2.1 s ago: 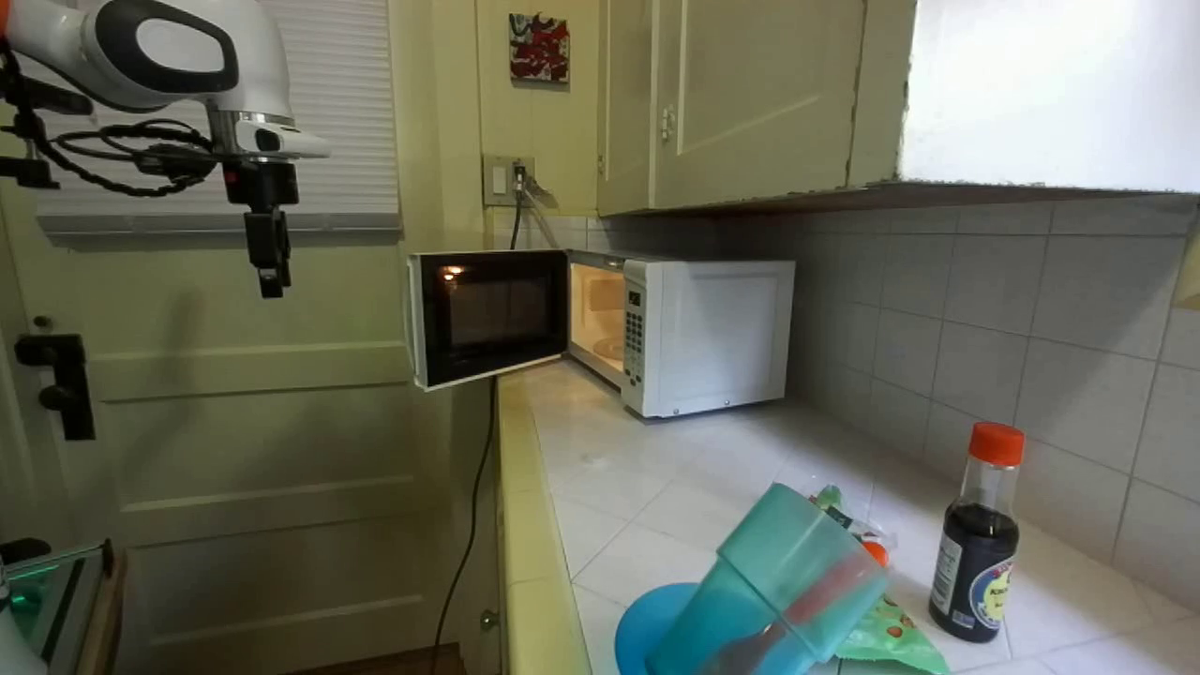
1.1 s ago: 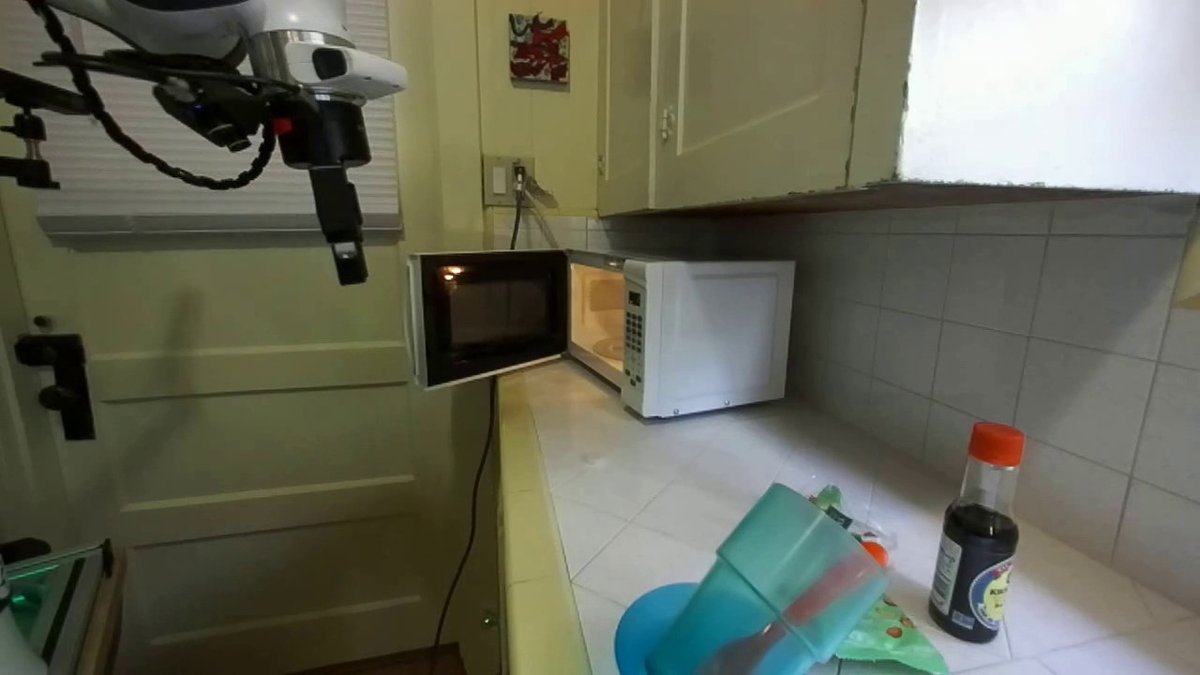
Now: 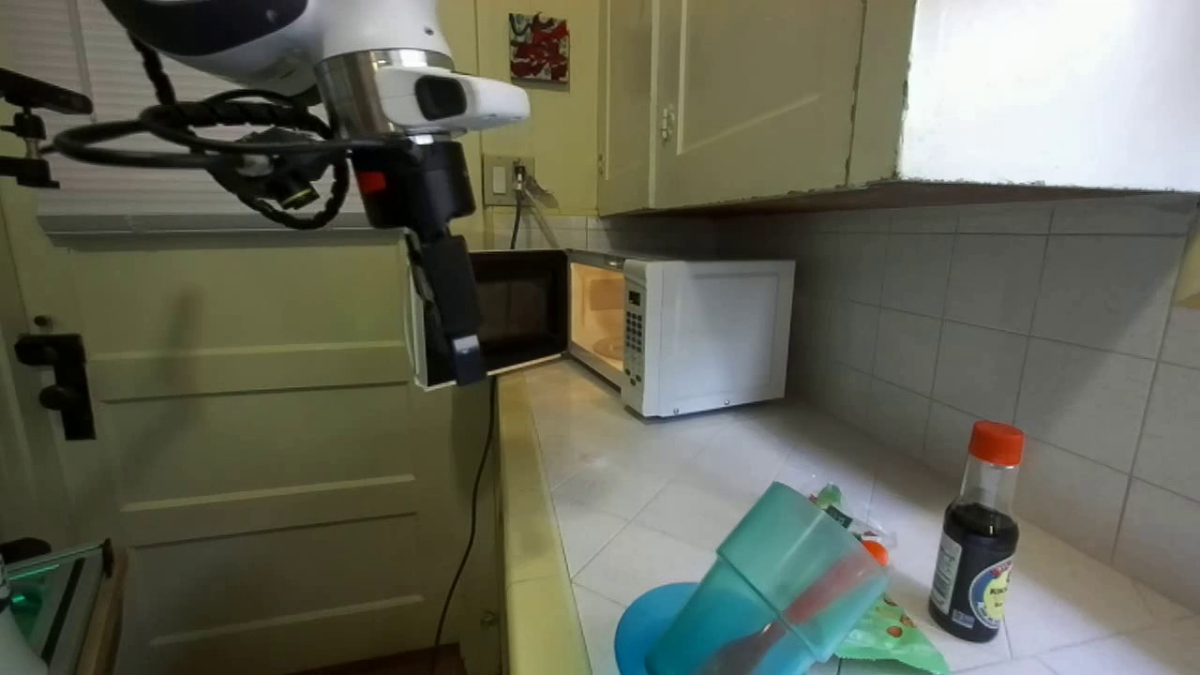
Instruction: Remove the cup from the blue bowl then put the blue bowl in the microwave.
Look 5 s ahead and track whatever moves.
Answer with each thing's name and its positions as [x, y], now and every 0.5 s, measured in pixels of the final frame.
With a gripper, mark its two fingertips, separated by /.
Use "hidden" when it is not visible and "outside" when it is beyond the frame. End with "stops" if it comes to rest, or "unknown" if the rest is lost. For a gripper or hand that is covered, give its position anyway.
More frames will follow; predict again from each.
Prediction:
teal plastic cup: [765, 607] [765, 607] [765, 607] [765, 607] [765, 607] [765, 607] [765, 607] [765, 607] [765, 607] [770, 581] [776, 550]
orange spoon: [789, 617] [789, 617] [789, 617] [789, 617] [789, 617] [789, 617] [789, 617] [789, 617] [789, 617] [793, 592] [798, 564]
gripper: [471, 382]/[451, 355] [612, 469]/[576, 421] [640, 475]/[598, 427] [593, 476]/[567, 420] [592, 516]/[557, 448] [692, 544]/[622, 488] [717, 637]/[646, 550] outside/[658, 594] outside/[679, 603] outside/[700, 632] outside/[708, 607]

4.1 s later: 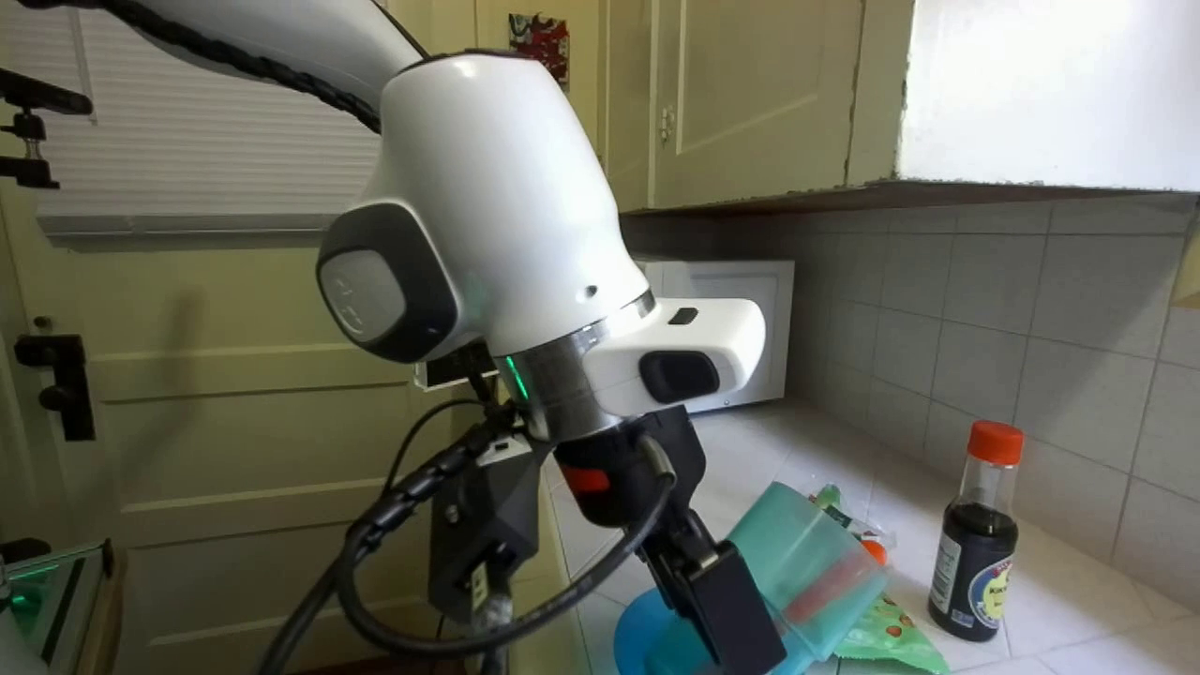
teal plastic cup: [765, 607] [771, 577] [777, 546] [715, 380] [651, 321] [657, 296] [663, 270] [680, 318] [707, 413] [721, 437] [729, 431]
orange spoon: [789, 617] [794, 589] [798, 561] [737, 388] [668, 327] [675, 302] [682, 274] [699, 320] [730, 415] [744, 438] [751, 432]
gripper: outside/[682, 606] outside/[700, 632] [776, 659]/[708, 592] [710, 439]/[659, 411] [653, 367]/[617, 353] [659, 343]/[629, 335] [662, 317]/[637, 308] [678, 347]/[660, 336] [696, 472]/[681, 448] [731, 491]/[711, 465] [732, 490]/[712, 464]

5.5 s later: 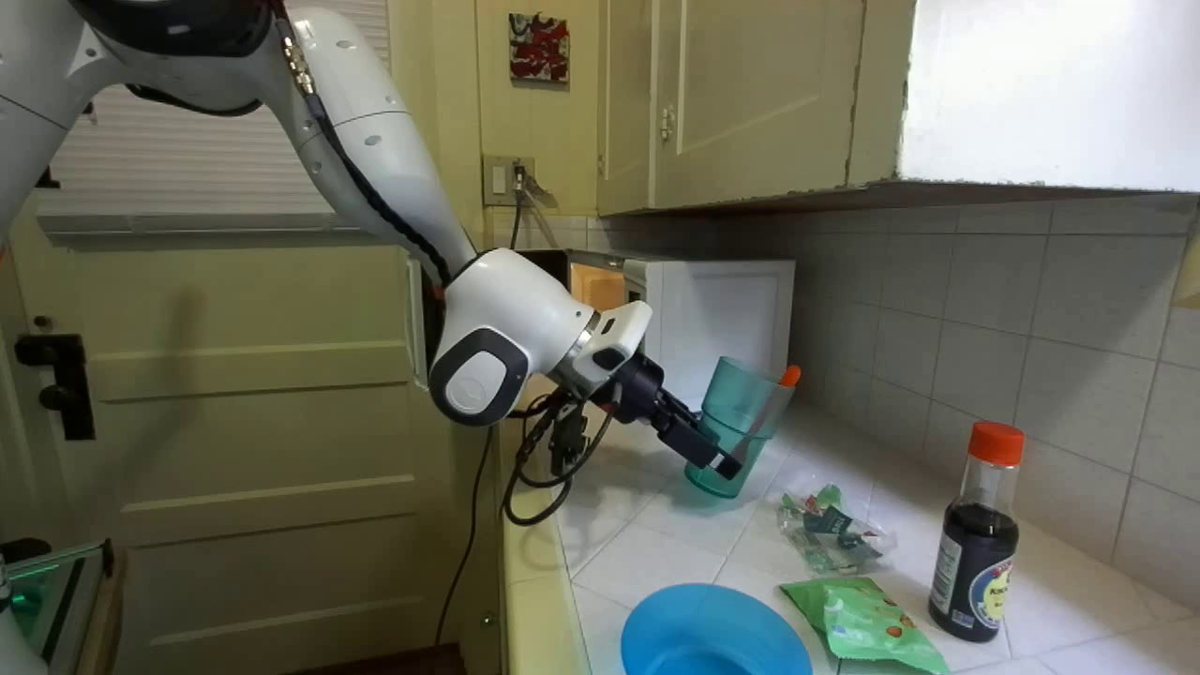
teal plastic cup: [737, 426] [756, 430] [764, 433] [760, 436] [765, 440] stops
crumpled clear wrapper: [831, 531] [831, 531] [831, 531] [832, 531] [840, 534] [855, 542] stops
gripper: [734, 470]/[714, 445] [754, 475]/[734, 449] [769, 475]/[747, 449] [762, 481]/[737, 450] [752, 490]/[732, 458] [710, 466]/[684, 444] [677, 490]/[630, 473] [729, 585]/[638, 576] [702, 555]/[616, 544] [675, 579]/[598, 558] [684, 608]/[614, 566]

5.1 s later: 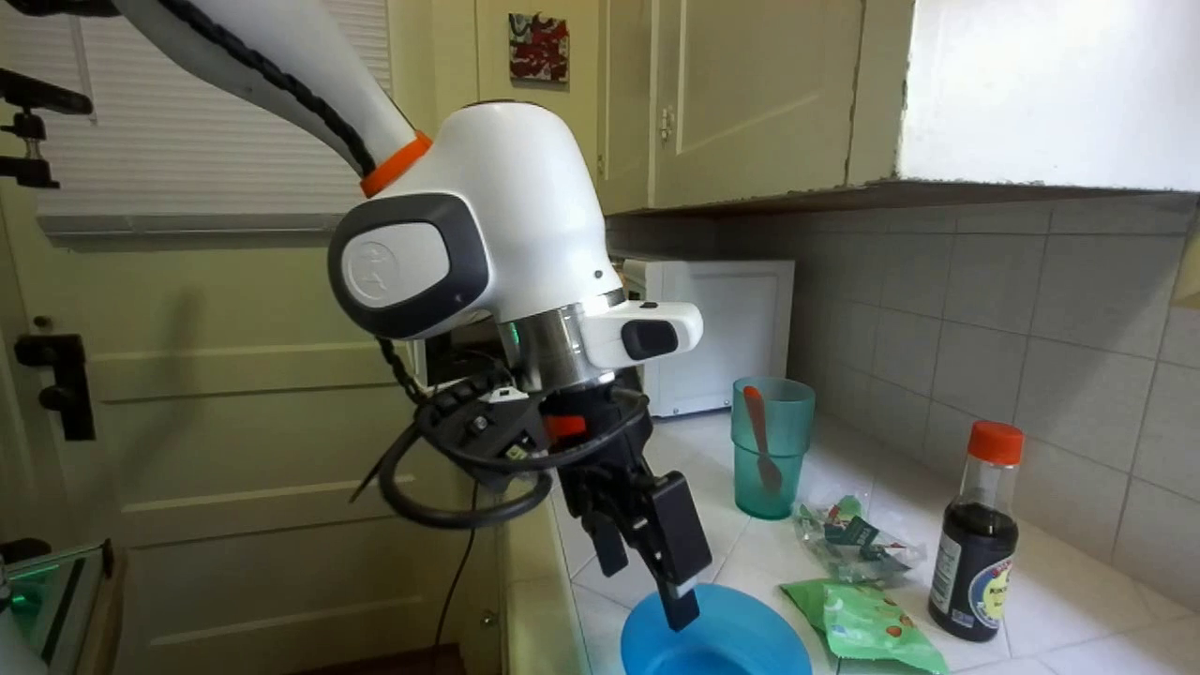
blue bowl: [714, 654] [714, 654] [672, 589] [627, 519] [593, 426] [544, 377] [547, 373] [562, 345] [586, 340] [605, 332] [607, 318]
gripper: [684, 620]/[617, 573] [678, 650]/[649, 623] [660, 613]/[657, 611] [585, 515]/[582, 515] [552, 432]/[550, 432] [508, 387]/[505, 387] [513, 383]/[510, 384] [528, 353]/[526, 354] [575, 360]/[574, 362] [587, 350]/[586, 351] [592, 338]/[591, 340]

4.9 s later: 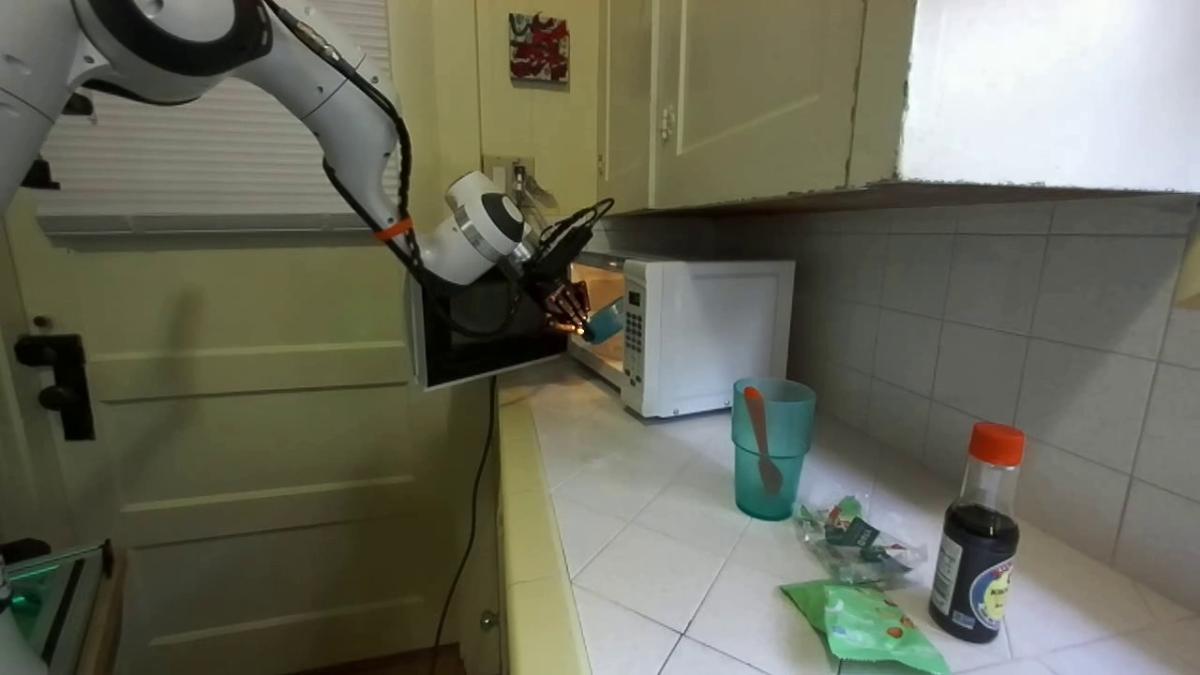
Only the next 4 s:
blue bowl: [607, 319] [608, 315] [617, 317] [627, 322] [628, 330] [628, 341] stops
gripper: [593, 338]/[592, 339] [593, 334]/[593, 335] [600, 336]/[599, 337] [607, 338]/[606, 339] [611, 337]/[605, 346] [618, 321]/[600, 348] [603, 307]/[580, 337] [599, 296]/[563, 326] [526, 315]/[476, 335]

